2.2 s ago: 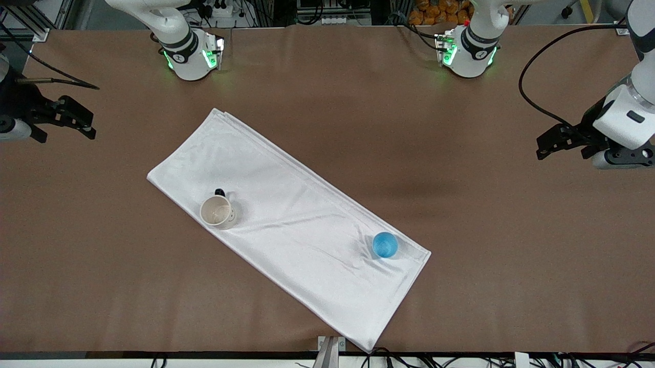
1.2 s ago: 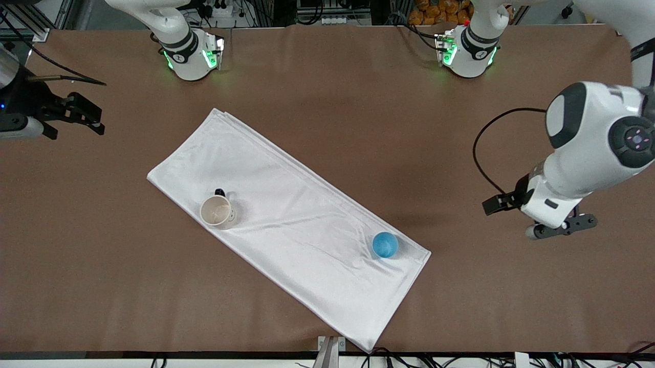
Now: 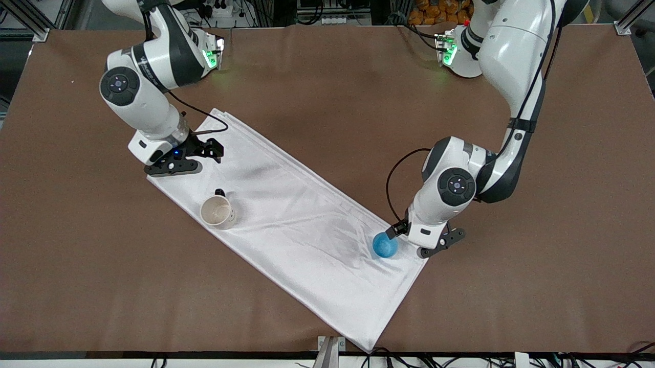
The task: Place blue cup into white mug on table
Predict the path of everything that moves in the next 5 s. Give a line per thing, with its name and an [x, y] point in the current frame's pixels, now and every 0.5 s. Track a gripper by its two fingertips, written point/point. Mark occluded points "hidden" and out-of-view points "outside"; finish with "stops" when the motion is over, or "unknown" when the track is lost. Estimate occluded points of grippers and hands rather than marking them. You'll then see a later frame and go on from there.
white mug with black handle: [218, 212] [218, 212] [218, 212] [218, 212] [218, 212] [218, 212] [223, 215] [255, 204] [312, 178] [350, 158] [360, 157]
blue cup: [385, 245] [385, 245] [385, 245] [387, 245] [402, 242] [434, 219] [454, 207] [469, 199] [481, 187] [470, 168] [438, 159]
left gripper: [219, 162]/[192, 166] [231, 173]/[208, 178] [239, 179]/[219, 186] [237, 186]/[218, 192] [229, 192]/[214, 196] [226, 196]/[215, 199] [230, 198]/[220, 201] [261, 186]/[252, 189] [317, 160]/[308, 161] [354, 141]/[346, 142] [362, 141]/[354, 141]
right gripper: [390, 236]/[409, 238] [384, 239]/[402, 241] [385, 242]/[399, 243] [389, 243]/[399, 243] [404, 242]/[413, 242] [436, 219]/[446, 219] [458, 207]/[468, 207] [473, 197]/[483, 198] [484, 185]/[495, 186] [473, 166]/[483, 167] [441, 156]/[451, 158]

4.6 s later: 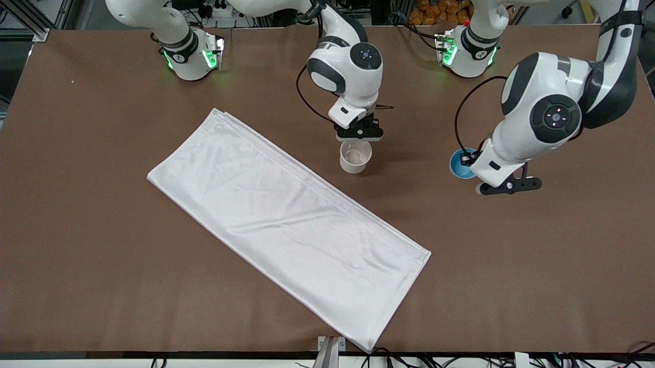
blue cup: [465, 164] [431, 157] [413, 155] [405, 152] [407, 147] [394, 148] [375, 151] [365, 154] [360, 158] stops
left gripper: [359, 139]/[351, 139] [363, 141]/[355, 141] [368, 143]/[351, 143] [374, 144]/[345, 144] [359, 142]/[324, 142] [309, 139]/[269, 141] [229, 142]/[182, 146] [165, 152]/[114, 158] [131, 161]/[82, 166] [124, 162]/[76, 167] [127, 157]/[80, 162]
right gripper: [467, 160]/[477, 163] [434, 154]/[444, 156] [415, 151]/[426, 153] [407, 147]/[418, 149] [409, 141]/[419, 144] [397, 140]/[406, 143] [378, 143]/[388, 147] [368, 147]/[377, 150] [362, 152]/[372, 154] [368, 160]/[380, 162] [412, 177]/[438, 179]

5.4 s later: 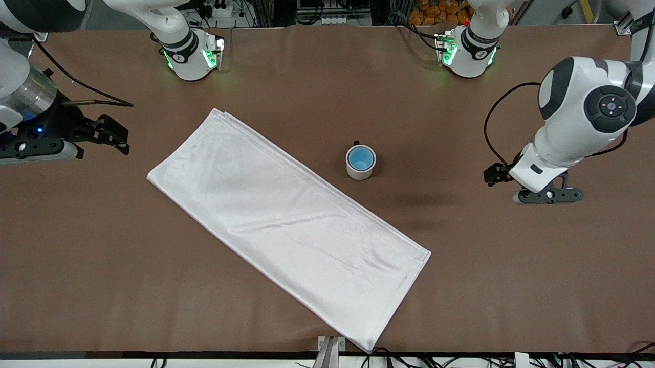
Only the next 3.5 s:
left gripper: [126, 153]/[80, 158] [118, 151]/[71, 155] [112, 152]/[66, 155] stops
right gripper: [488, 184]/[520, 183] [515, 177]/[554, 175] [537, 173]/[579, 171] [555, 165]/[599, 165] [552, 156]/[597, 157] [550, 154]/[595, 154] [552, 159]/[599, 160] [551, 159]/[598, 160]

